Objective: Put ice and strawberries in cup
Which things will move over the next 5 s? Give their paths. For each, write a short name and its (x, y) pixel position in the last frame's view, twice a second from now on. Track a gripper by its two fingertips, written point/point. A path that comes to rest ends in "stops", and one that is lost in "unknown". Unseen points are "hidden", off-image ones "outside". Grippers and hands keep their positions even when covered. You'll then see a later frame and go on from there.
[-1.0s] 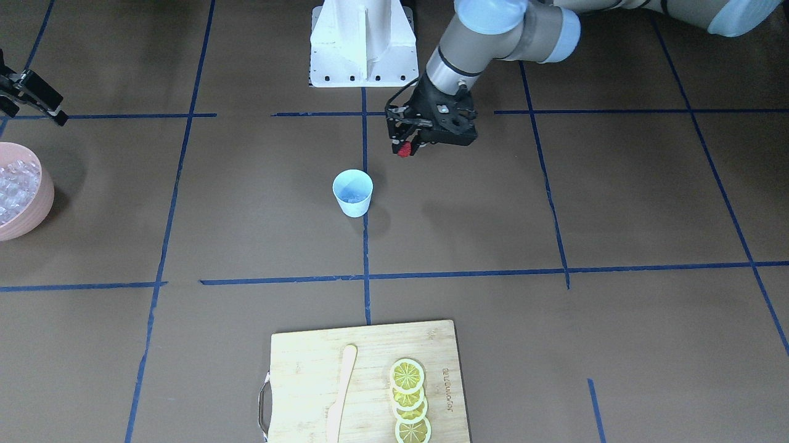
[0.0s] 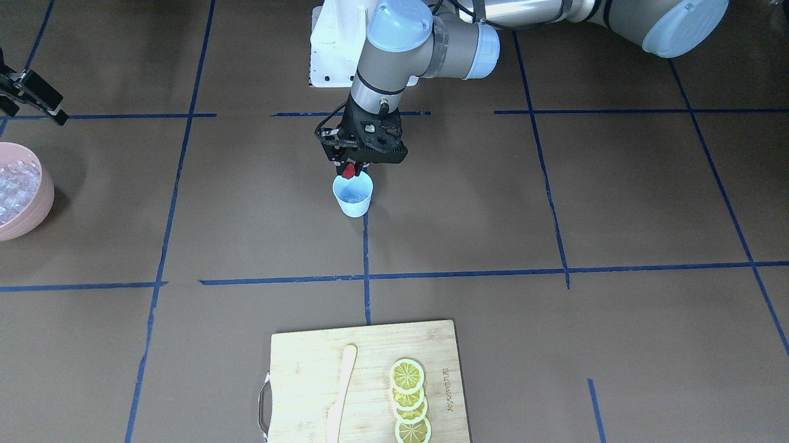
red strawberry: (349, 171) (350, 179) (351, 188) stops
left gripper: (63, 122)/(14, 114) (58, 122)/(9, 114) (53, 122)/(4, 114) (34, 122)/(1, 114) (14, 122)/(0, 114) outside outside outside outside outside outside
right gripper: (340, 172)/(357, 174) (355, 170)/(379, 172) (369, 167)/(400, 170) (421, 153)/(456, 158) (477, 138)/(513, 144) outside outside outside outside outside outside

